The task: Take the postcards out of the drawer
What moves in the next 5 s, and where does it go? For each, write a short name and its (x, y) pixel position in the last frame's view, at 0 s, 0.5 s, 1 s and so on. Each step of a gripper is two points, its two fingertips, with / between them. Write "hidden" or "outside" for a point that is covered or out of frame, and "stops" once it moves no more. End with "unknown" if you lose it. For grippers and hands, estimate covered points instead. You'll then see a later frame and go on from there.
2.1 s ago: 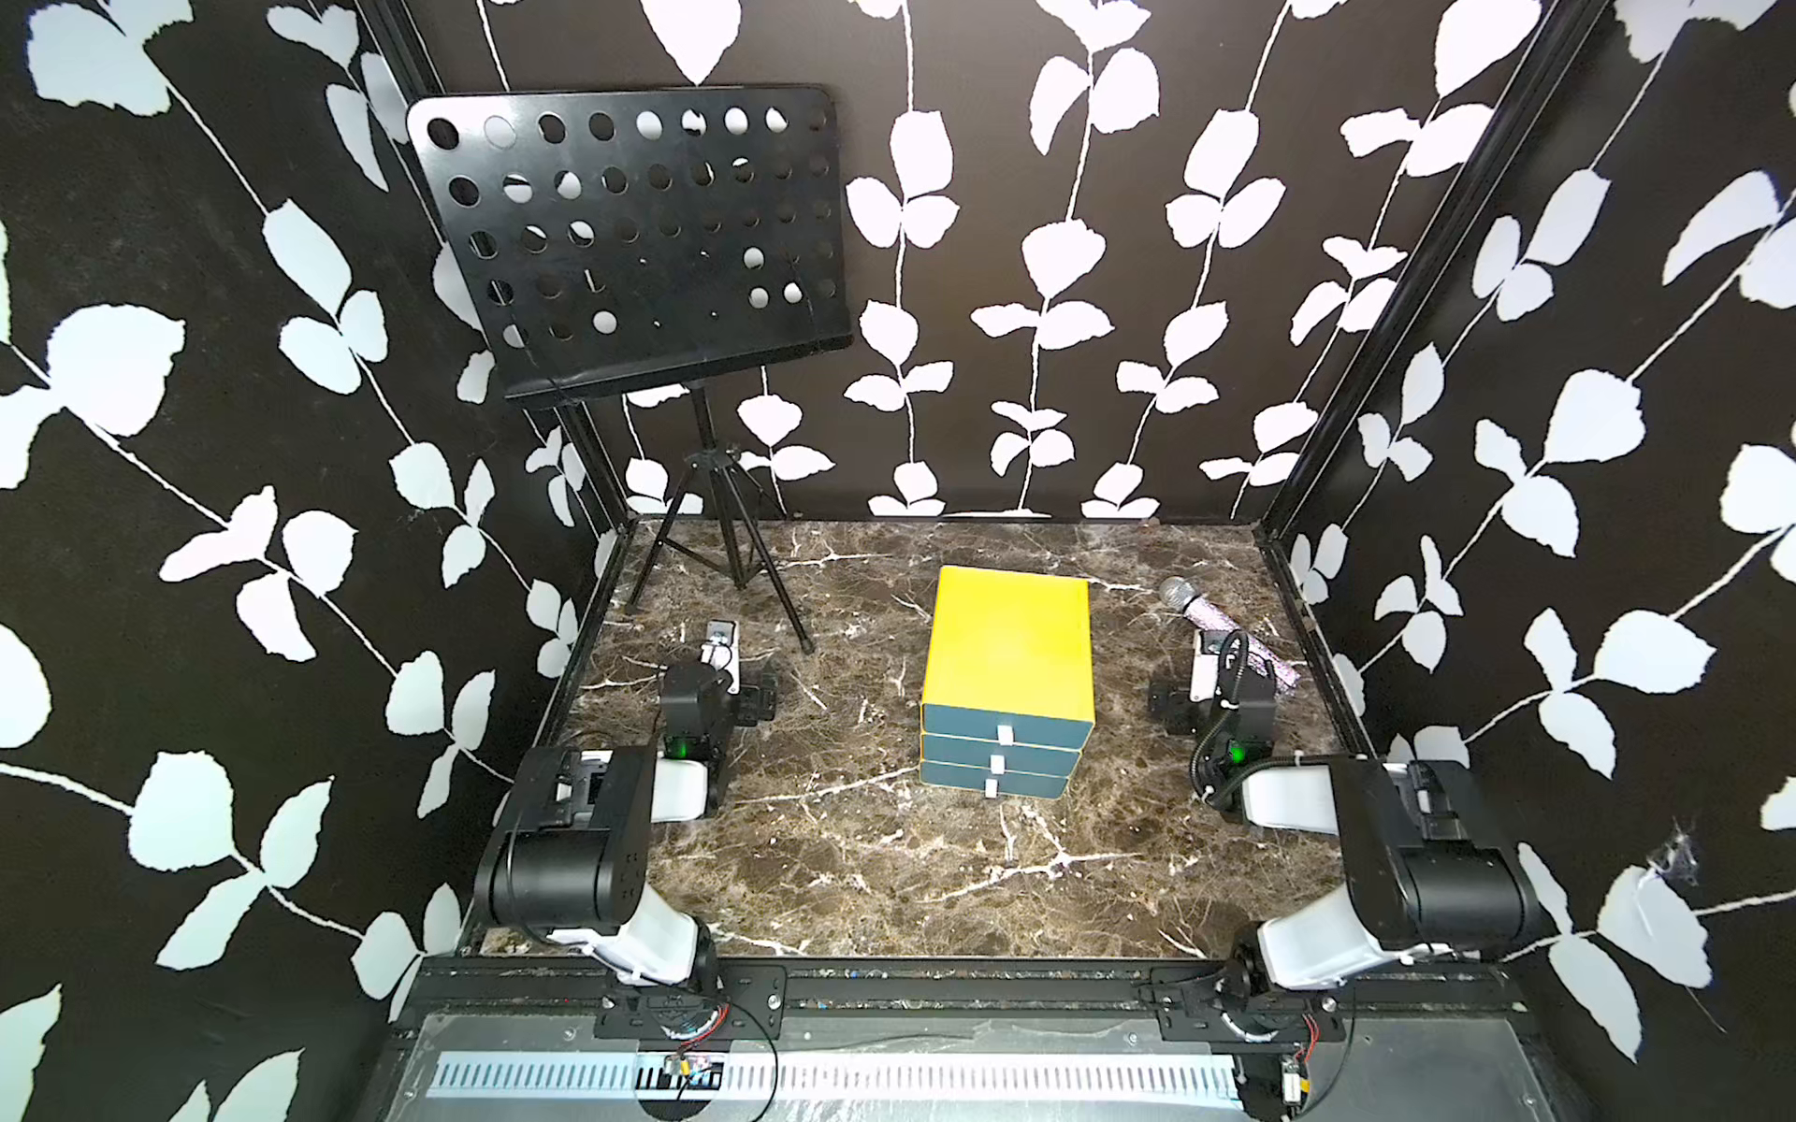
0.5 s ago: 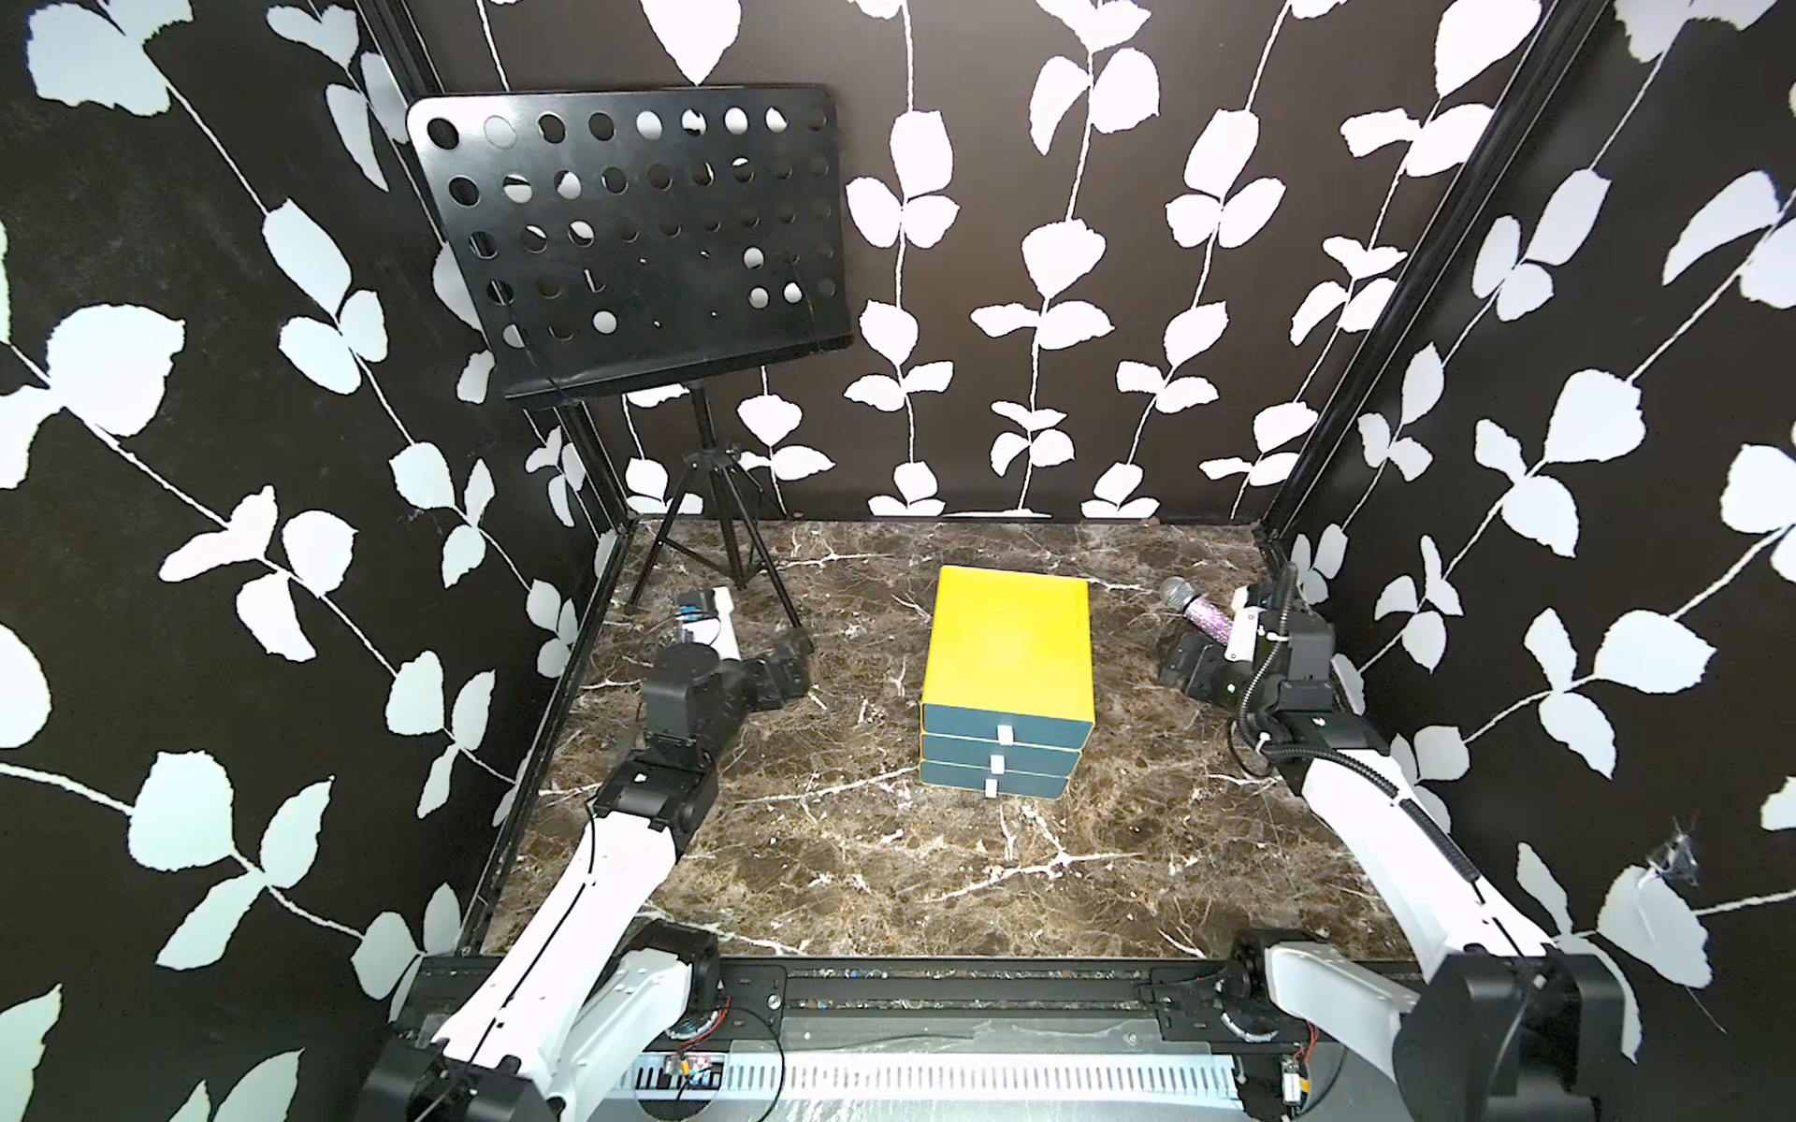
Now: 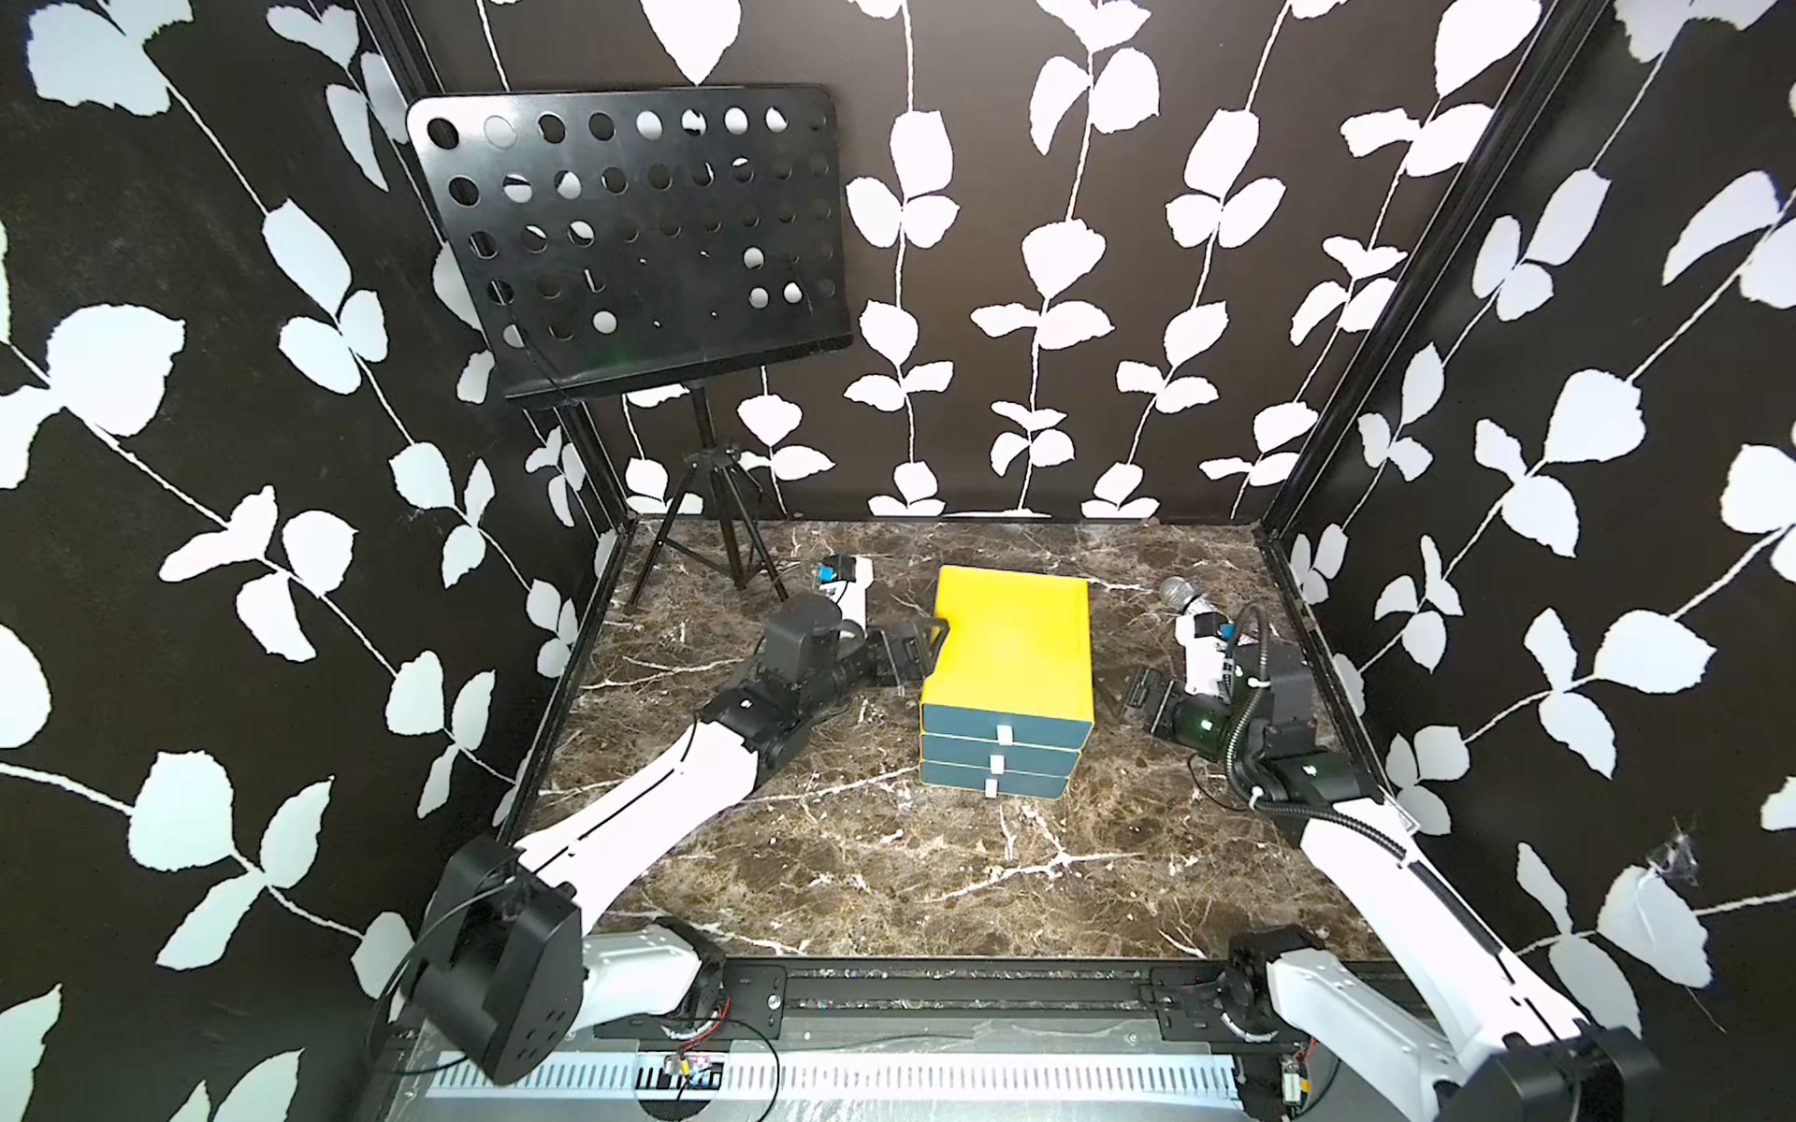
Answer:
yellow drawer cabinet: (1007, 676) (1007, 676) (1005, 673) (973, 652) (971, 651) (968, 648) (956, 639) (915, 618) (895, 626) stops
teal top drawer: (1007, 656) (1007, 656) (1005, 651) (973, 630) (971, 628) (968, 625) (956, 617) (915, 595) (895, 600) stops
teal middle drawer: (1005, 682) (1005, 682) (1002, 679) (970, 658) (968, 656) (965, 653) (954, 645) (912, 624) stops
robot's left gripper: (890, 630)/(944, 624) (927, 624)/(978, 619) (923, 659)/(974, 653) (910, 672)/(962, 663) (820, 614)/(880, 602) (862, 514)/(917, 512) (881, 547)/(931, 550) (834, 557)/(893, 569) (833, 529)/(892, 541) (847, 547)/(903, 557) (849, 550)/(899, 559)
robot's right gripper: (1093, 675)/(1136, 693) (1087, 665)/(1121, 683) (1045, 605)/(1073, 620) (985, 554)/(1009, 567) (1028, 548)/(1069, 554) (1059, 671)/(1095, 675) (1017, 670)/(1047, 673) (977, 620)/(1006, 620) (972, 631)/(995, 627) (960, 654)/(977, 650) (955, 644)/(961, 643)

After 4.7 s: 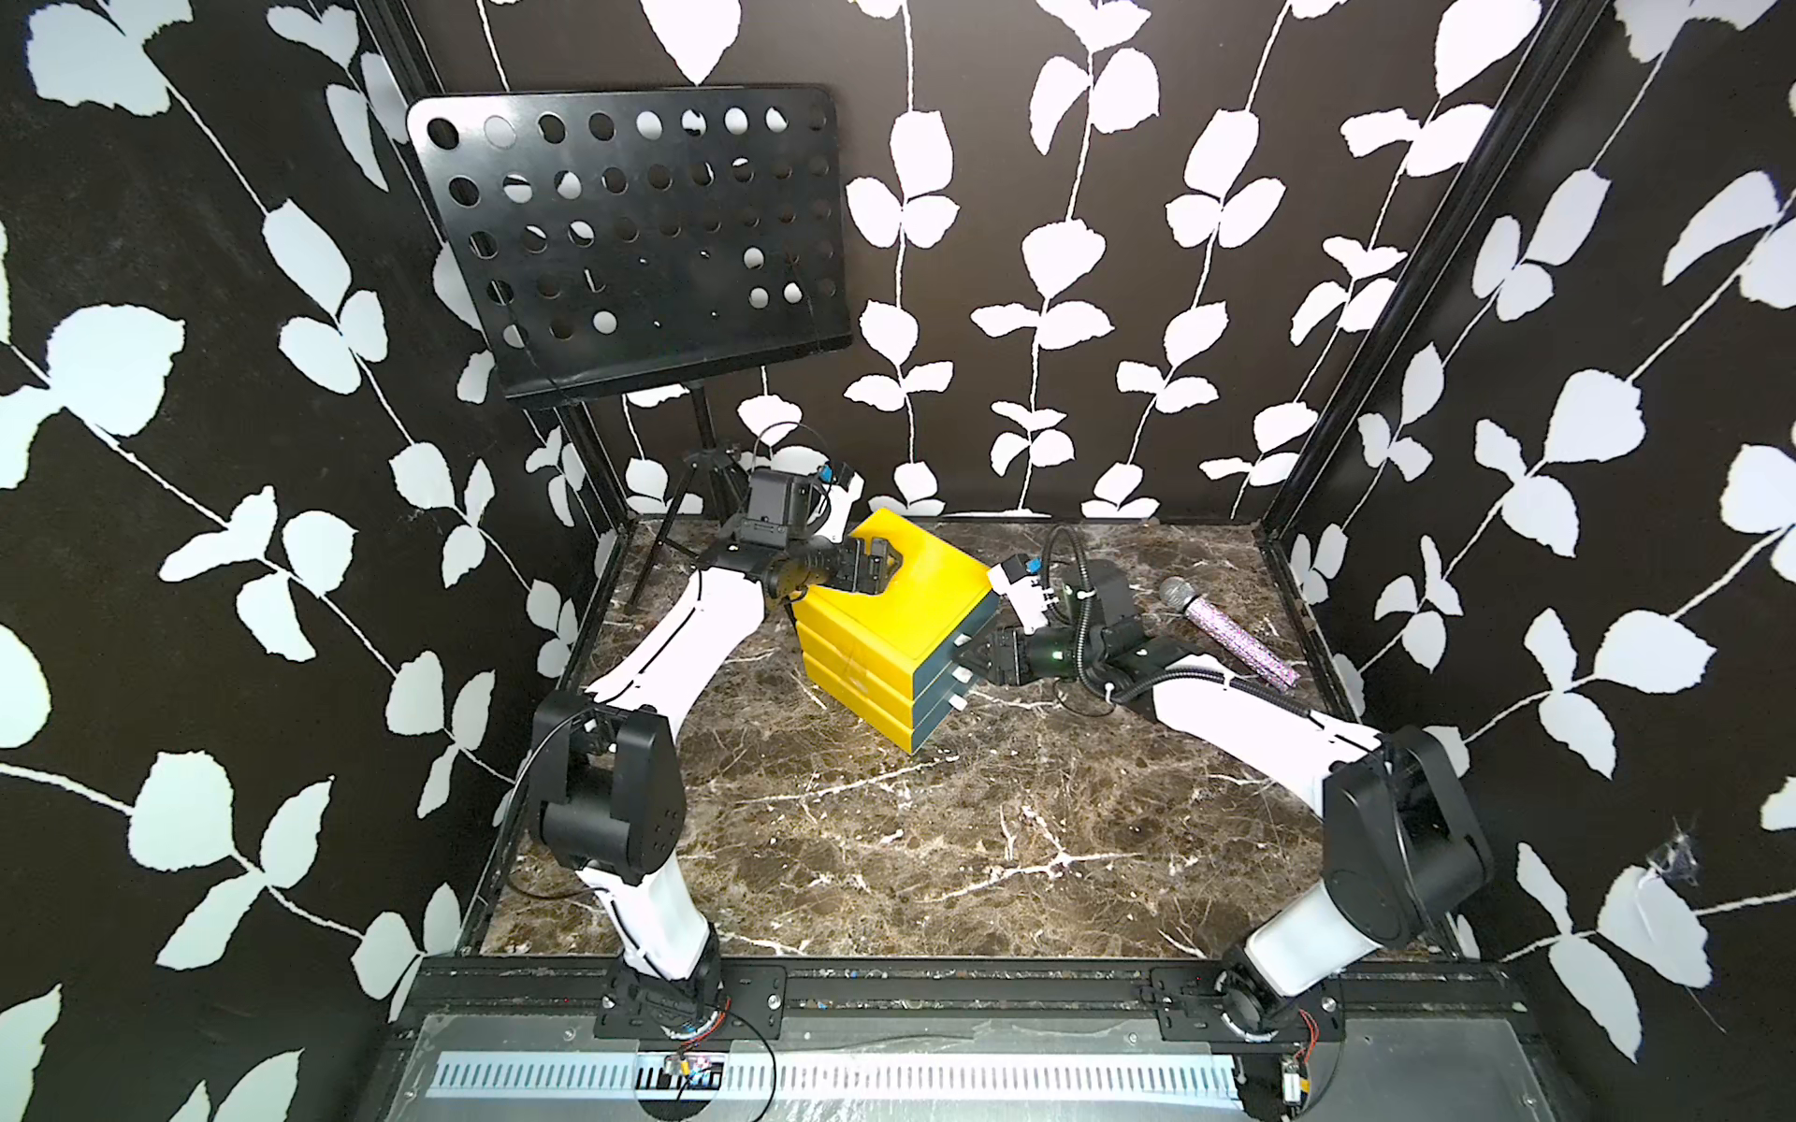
yellow drawer cabinet: (895, 626) (909, 630) (923, 633) stops
teal top drawer: (895, 600) (909, 606) (944, 632) (974, 659) stops
teal middle drawer: (895, 631) (909, 635) (923, 639) stops
red postcard: hidden hidden (951, 673) (969, 693) stops
robot's left gripper: (848, 550)/(902, 560) (853, 550)/(897, 558) (888, 548)/(928, 556) (887, 548)/(929, 556) (844, 532)/(904, 540) (791, 580)/(860, 584) (831, 619)/(885, 604) (851, 616)/(900, 596) stops
robot's right gripper: (952, 655)/(967, 653) (961, 645)/(961, 645) (999, 686)/(999, 686) (1037, 730)/(1038, 730) (1045, 747)/(1079, 742) (1054, 676)/(1101, 659) (997, 666)/(1038, 645) (972, 680)/(1011, 659) (958, 681)/(999, 663) (938, 676)/(976, 667) (942, 660)/(975, 653)

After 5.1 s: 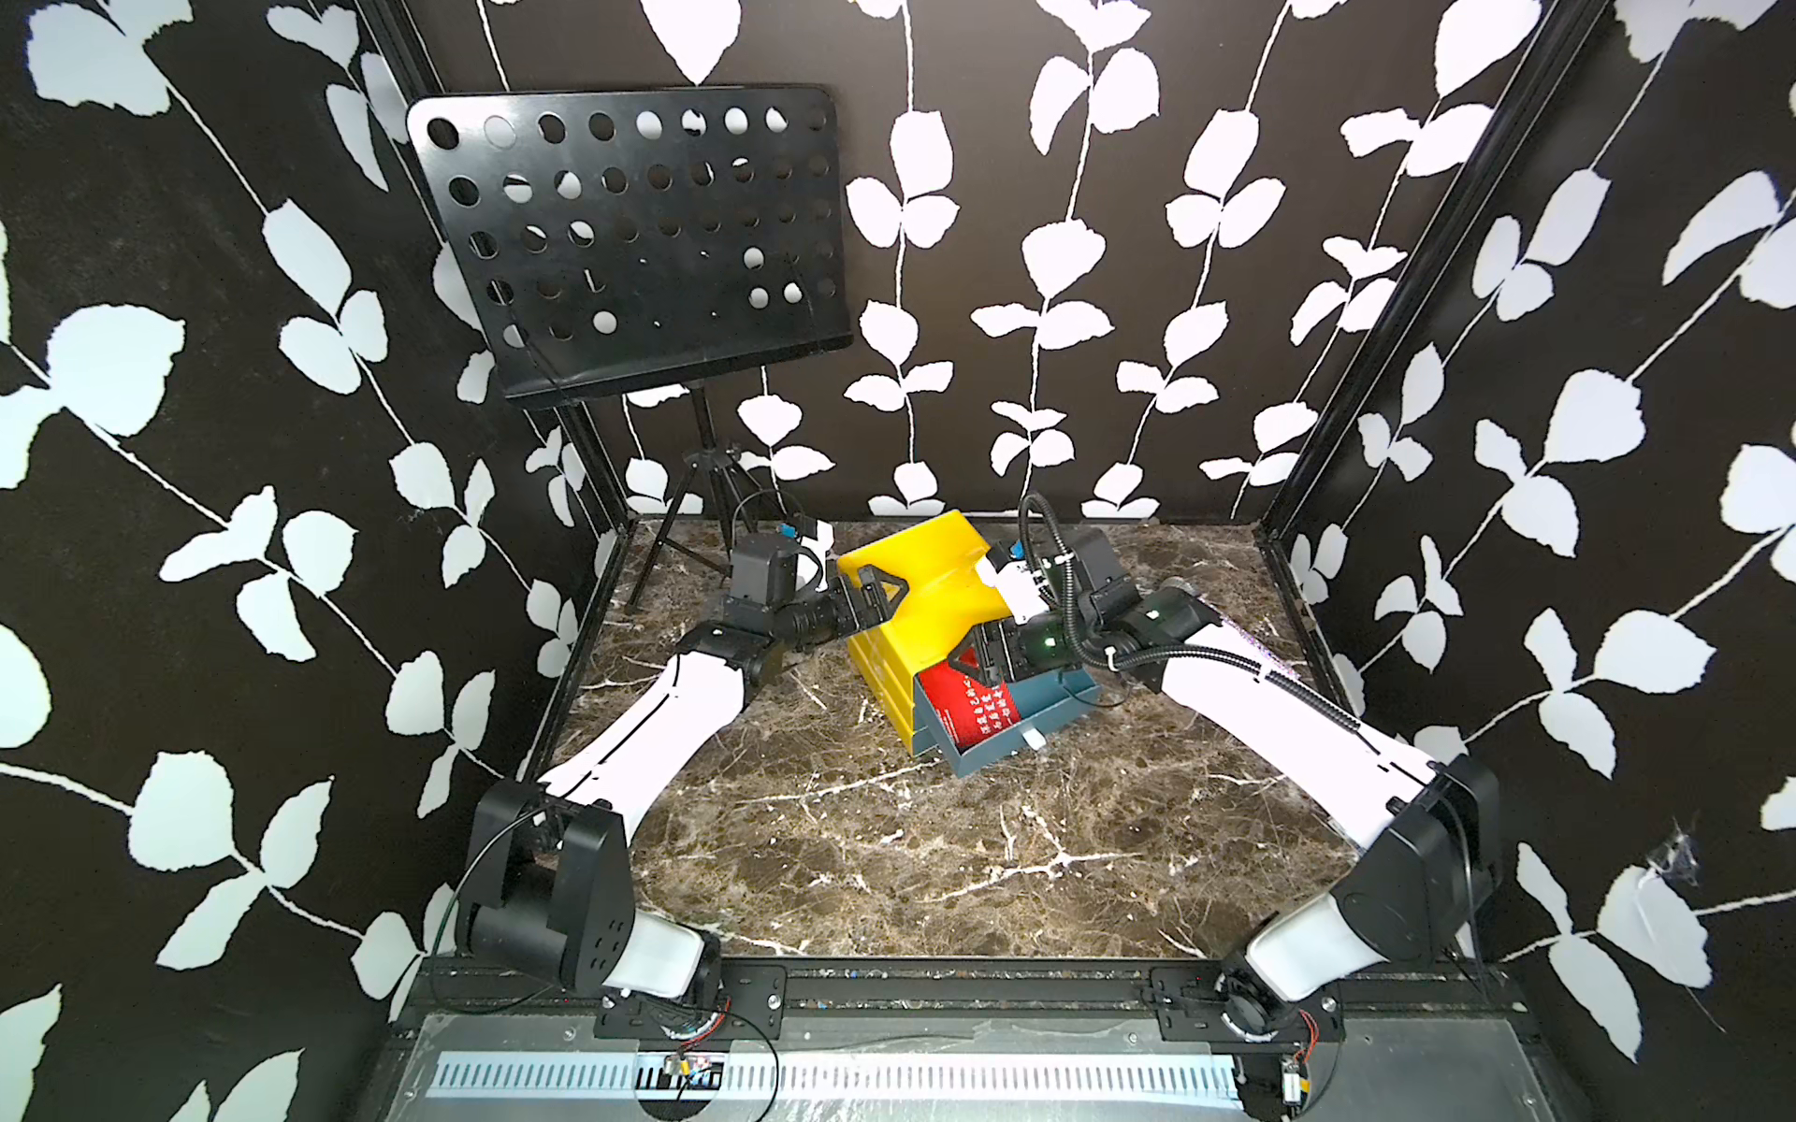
yellow drawer cabinet: (929, 626) (931, 626) (934, 623) (937, 620) (937, 620) (942, 622) (952, 629) (956, 631) stops
red postcard: (968, 698) (968, 698) (961, 697) (949, 696) (944, 694) (939, 695) (935, 698) (930, 701) (927, 703) (937, 704) (960, 707)
robot's left gripper: (860, 606)/(907, 587) (859, 608)/(905, 590) (877, 620)/(919, 598) stops
robot's right gripper: (947, 660)/(983, 651) (966, 670)/(1009, 656) (935, 667)/(973, 662) (932, 663)/(968, 664) (931, 655)/(963, 659) (935, 657)/(959, 663) (943, 667)/(965, 676) (945, 663)/(961, 672) (934, 689)/(950, 695) (940, 697)/(942, 698) (964, 693)/(964, 693)

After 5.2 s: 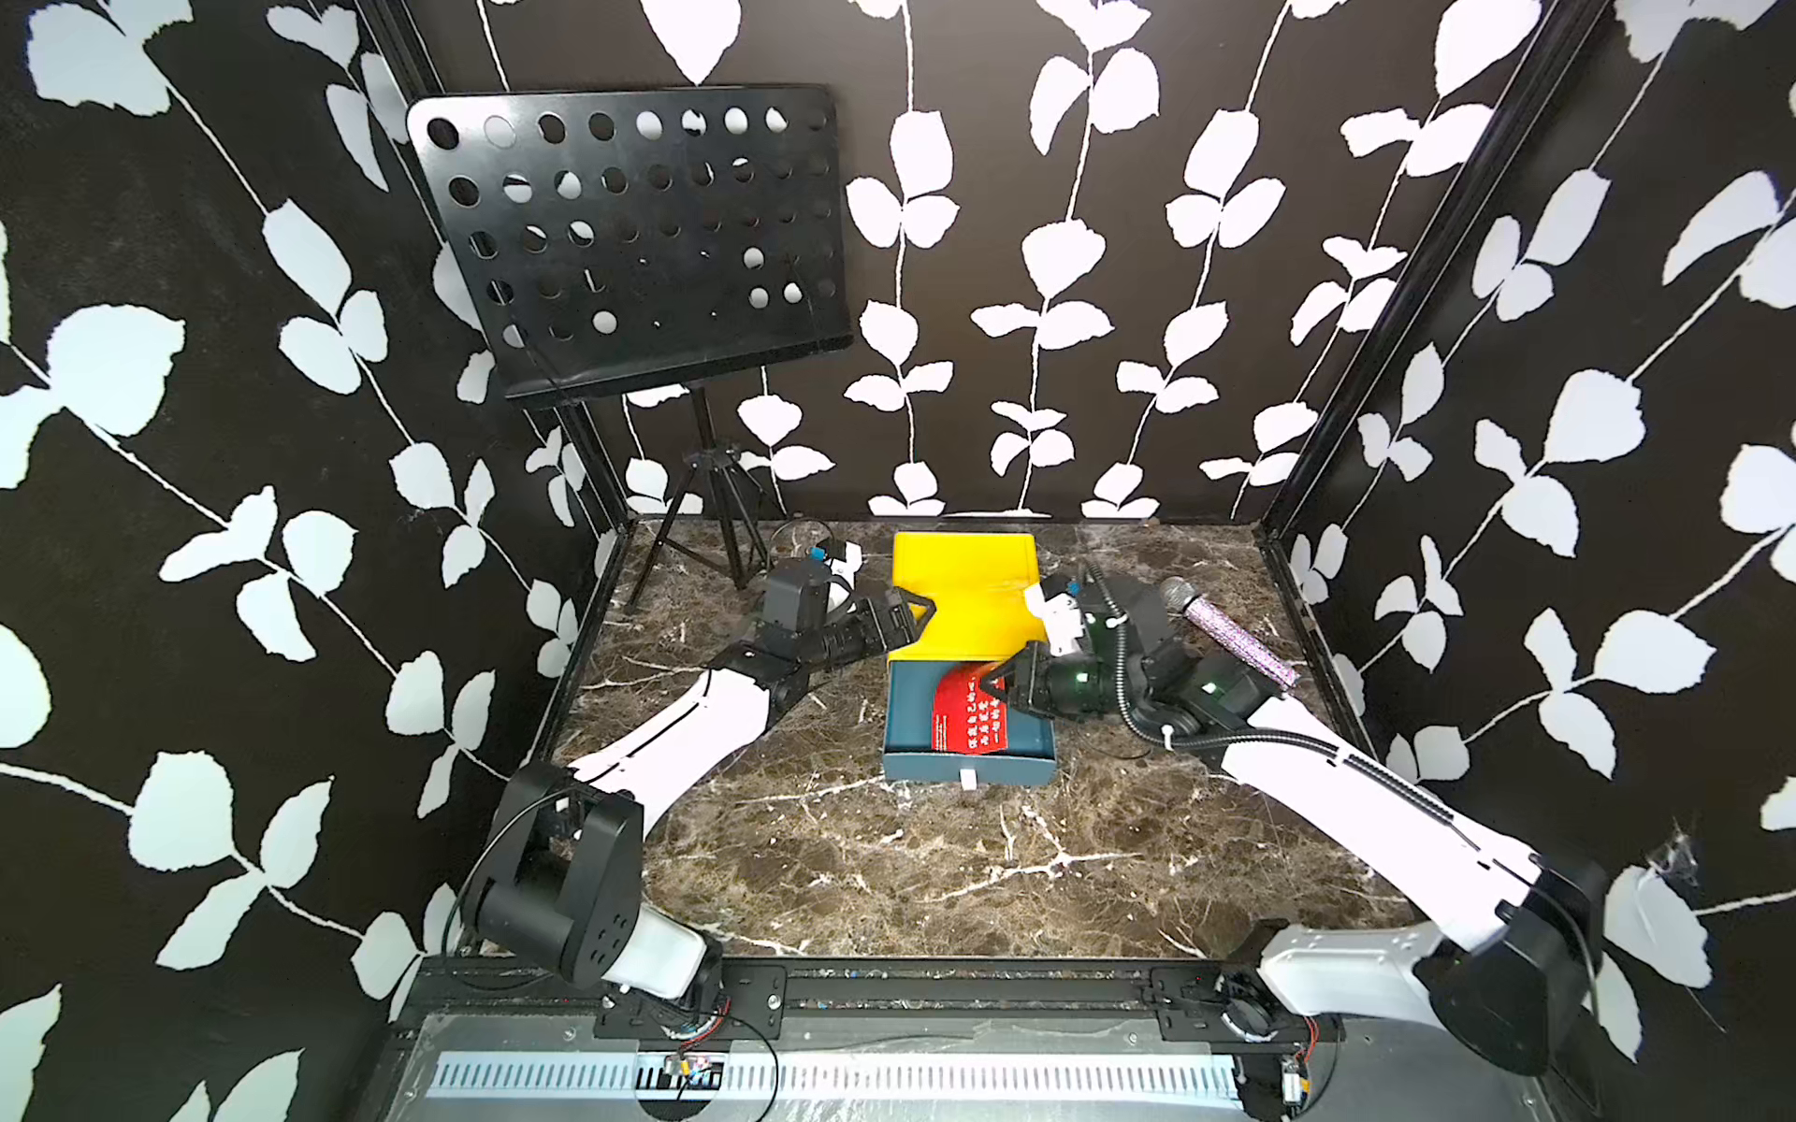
red postcard: (971, 710) (1011, 672) (1060, 619) (1111, 604) (1125, 644) (1096, 677) (1087, 680) (1088, 684) hidden hidden hidden
robot's left gripper: (887, 625)/(933, 607) (874, 625)/(922, 607) (845, 624)/(898, 607) (835, 625)/(890, 608) (822, 622)/(878, 606) (820, 633)/(876, 617) (821, 637)/(877, 622) (820, 638)/(877, 623) (822, 635)/(877, 620) (824, 633)/(878, 616) (795, 633)/(850, 613)
robot's right gripper: (980, 681)/(980, 681) (1028, 646)/(1028, 646) (1077, 602)/(1077, 602) (1124, 585)/(1124, 585) (1138, 640)/(1138, 640) (1104, 667)/(1104, 667) (1101, 671)/(1109, 676) (1127, 666)/(1152, 675) (1103, 673)/(1143, 674) (1028, 731)/(1059, 712) (928, 789)/(960, 762)

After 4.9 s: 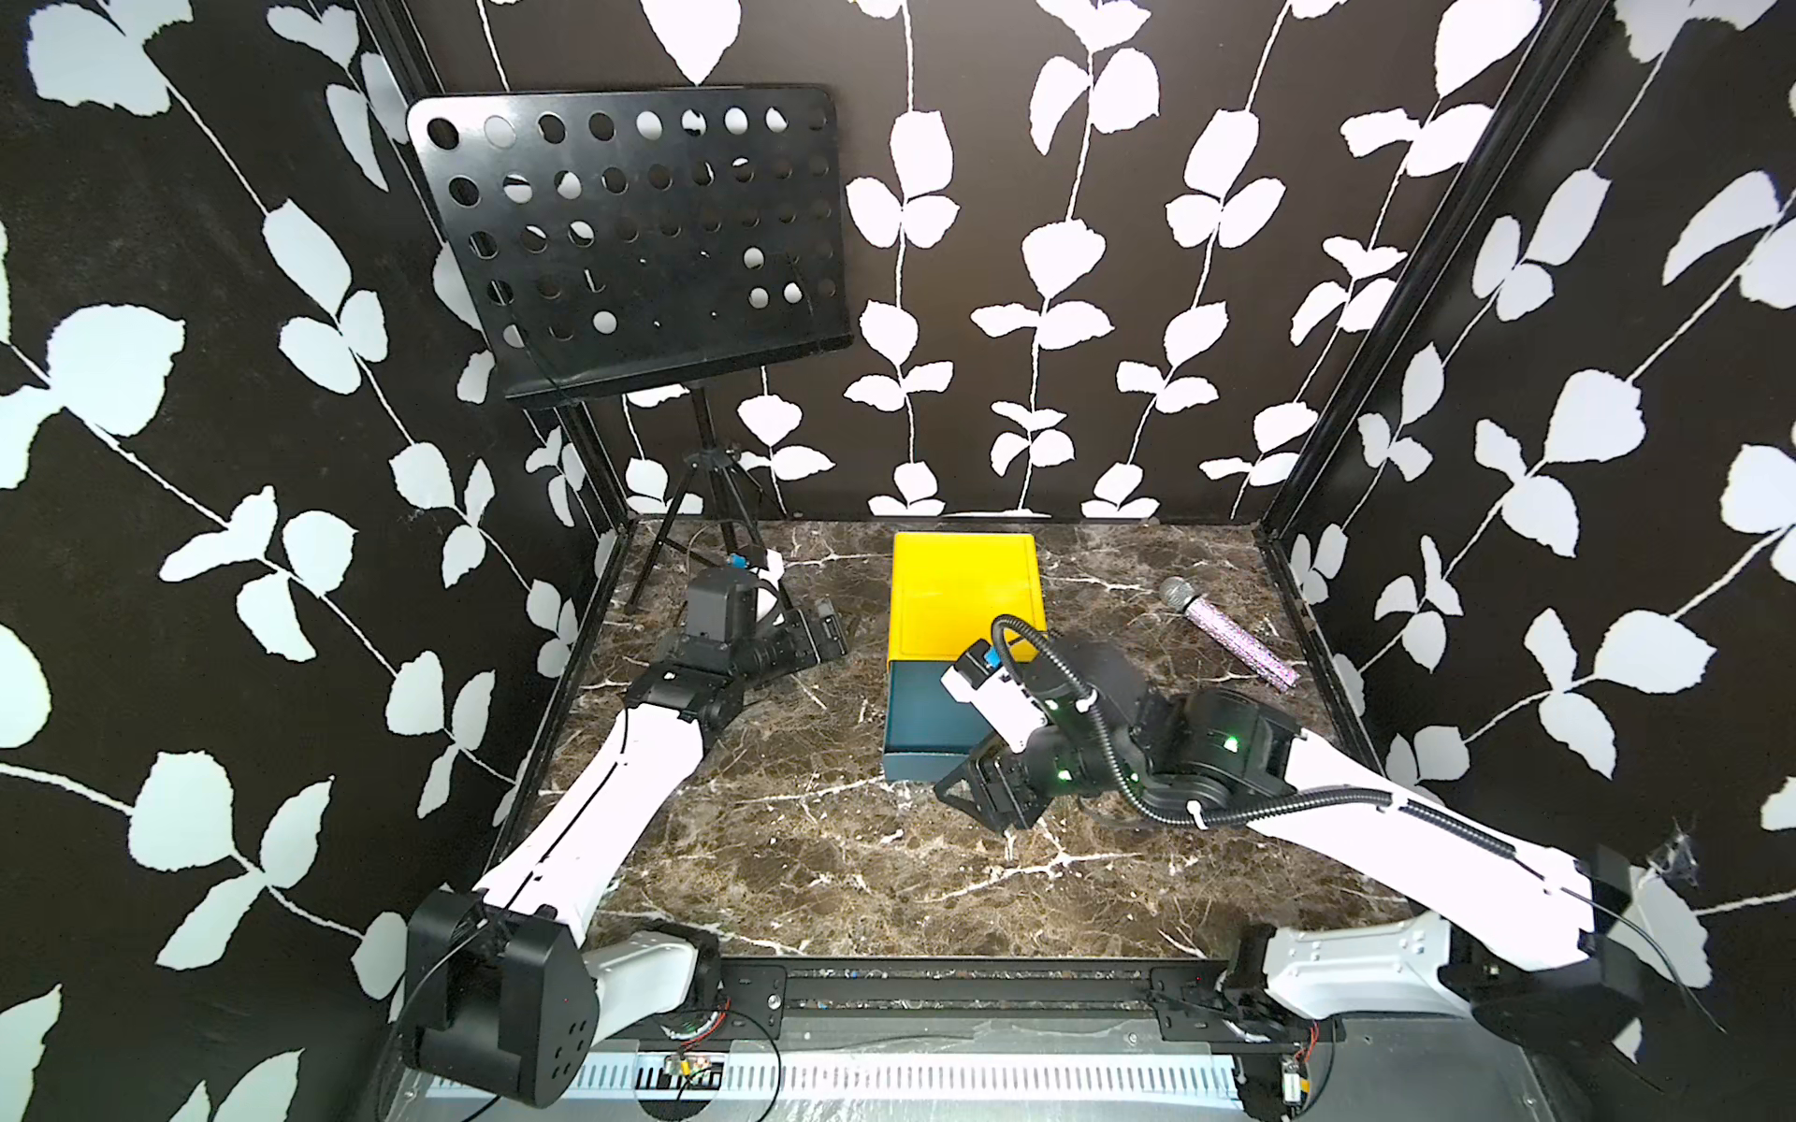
yellow drawer cabinet: (965, 637) (965, 637) (966, 633) (969, 622) (974, 611) (974, 607) (958, 599) (921, 595) (902, 595) stops
teal top drawer: (968, 693) (968, 679) (969, 657) (972, 622) (976, 589) (977, 582) (960, 574) (923, 569) (902, 569) stops
teal middle drawer: hidden hidden hidden hidden (974, 617) (974, 613) (958, 605) (921, 600) (902, 600) stops
robot's left gripper: (802, 634)/(857, 614) (790, 631)/(845, 610) (789, 629)/(845, 608) (801, 614)/(855, 595) (853, 511)/(899, 496) (902, 523)/(935, 508) (888, 540)/(922, 531) (839, 552)/(879, 544) (820, 524)/(869, 517) (846, 538)/(892, 531) (842, 544)/(890, 540)
robot's right gripper: (934, 790)/(966, 761) (922, 793)/(961, 773) (939, 726)/(982, 716) (957, 676)/(1000, 670) (997, 658)/(1040, 656) (1002, 645)/(1044, 642) (979, 656)/(1017, 651) (948, 657)/(984, 652) (931, 655)/(965, 648) (964, 638)/(994, 630) (963, 648)/(977, 645)

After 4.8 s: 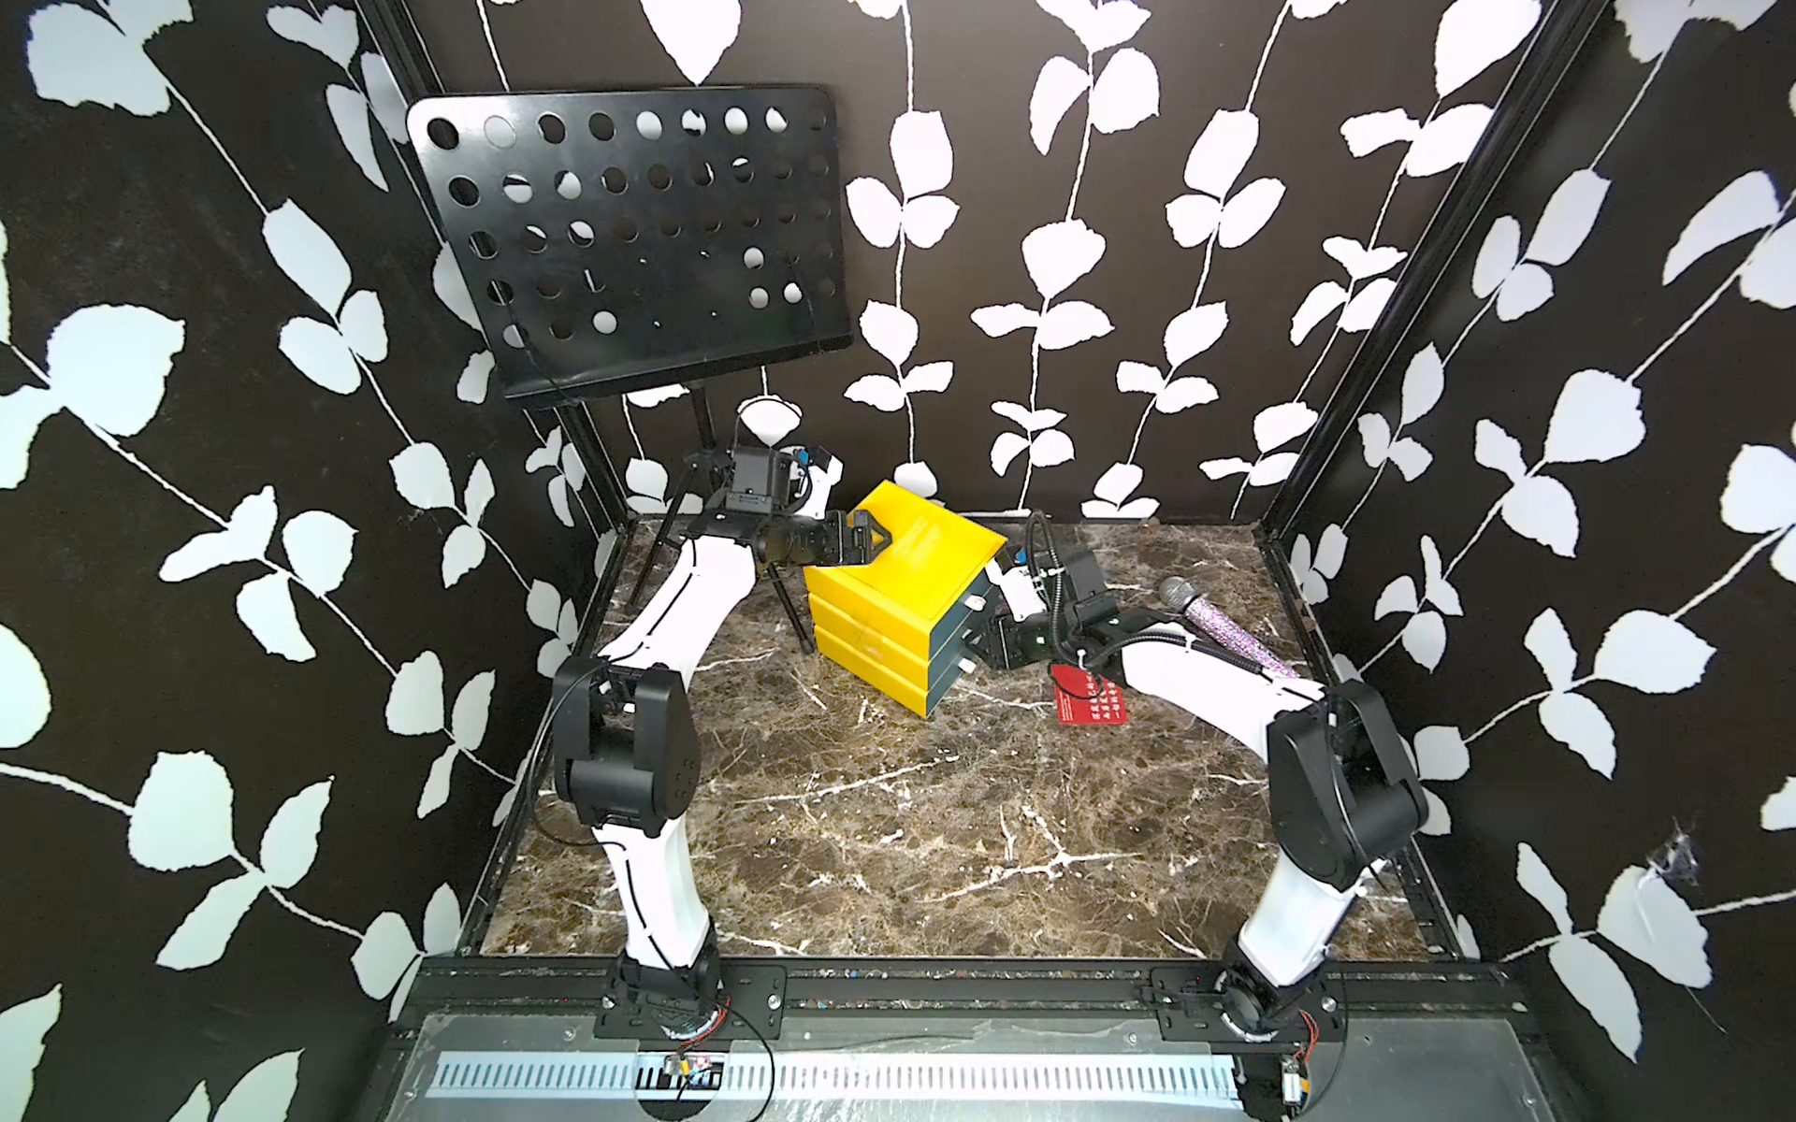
teal middle drawer: (904, 600) (902, 599) (901, 597) (910, 602) (954, 635) (976, 654) stops
robot's left gripper: (844, 542)/(892, 539) (841, 544)/(889, 542) (841, 544)/(889, 542) (840, 544)/(889, 543) (841, 533)/(891, 532) (841, 531)/(892, 531) (798, 492)/(859, 492) (800, 589)/(854, 571) (845, 591)/(887, 564) (856, 569)/(896, 544) (861, 579)/(899, 553)
robot's right gripper: (964, 642)/(985, 637) (961, 648)/(974, 644) (965, 637)/(975, 634) (972, 634)/(973, 634) (1015, 687)/(1015, 687) (1034, 714)/(1042, 712) (1029, 685)/(1064, 674) (986, 653)/(1031, 632) (973, 668)/(1015, 646) (959, 657)/(1004, 635) (940, 649)/(984, 628)

